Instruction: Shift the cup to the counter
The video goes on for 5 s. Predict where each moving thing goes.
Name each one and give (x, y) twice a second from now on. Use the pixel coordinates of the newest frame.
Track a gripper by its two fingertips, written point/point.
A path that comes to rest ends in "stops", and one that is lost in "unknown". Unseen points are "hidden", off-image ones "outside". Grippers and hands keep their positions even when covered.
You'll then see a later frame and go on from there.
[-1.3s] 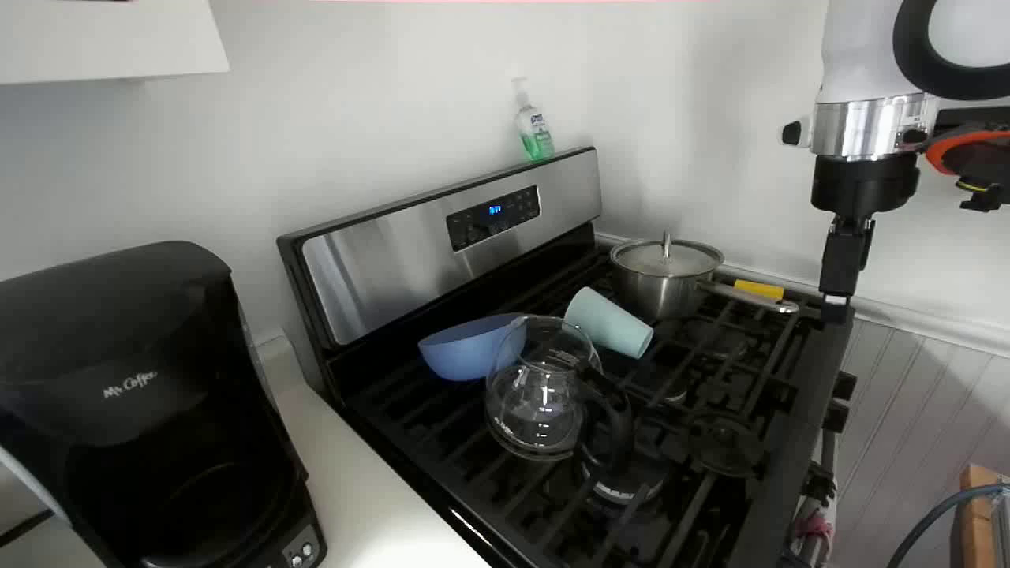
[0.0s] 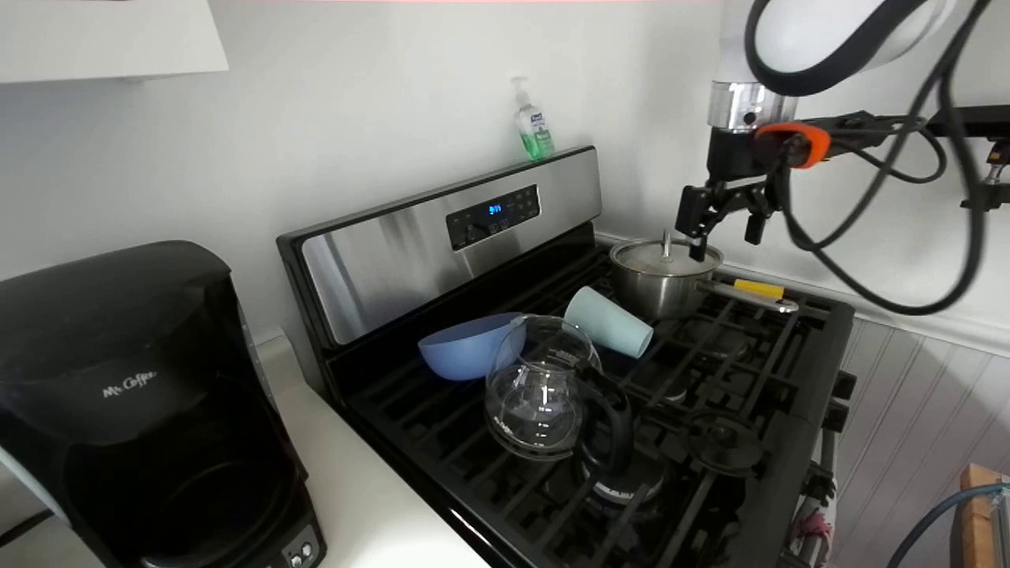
light blue cup: (609, 322) (609, 322) (609, 322) (609, 322) (609, 322) (609, 322) (611, 322) (611, 316) (595, 287) (565, 241) (552, 229)
gripper: (753, 242)/(702, 259) (688, 239)/(634, 250) (656, 257)/(601, 263) (604, 283)/(554, 283) (609, 279)/(561, 287) (611, 287)/(565, 297) (627, 296)/(591, 308) (623, 300)/(612, 304) (622, 277)/(617, 279) (588, 219)/(583, 220) (581, 200)/(575, 201)

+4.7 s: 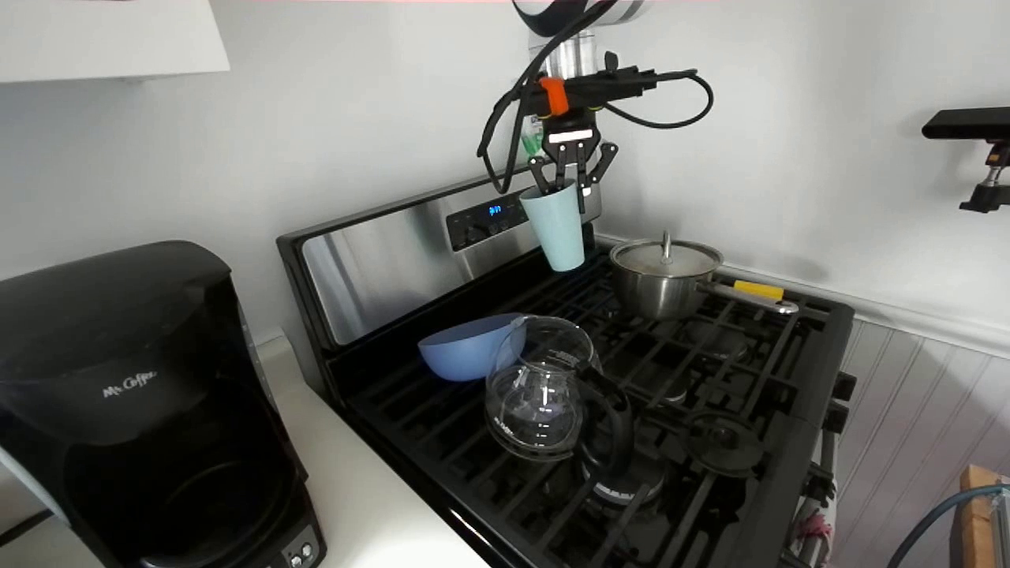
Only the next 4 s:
light blue cup: (555, 226) (550, 231) (529, 241) (429, 306) (411, 423) (436, 457) (423, 477) (410, 497) (402, 510)
gripper: (582, 211)/(577, 212) (585, 197)/(580, 197) (566, 223)/(560, 224) (445, 279)/(438, 280) (447, 402)/(442, 405) (474, 430)/(469, 434) (459, 455)/(455, 460) (434, 471)/(429, 477) (431, 455)/(401, 486)

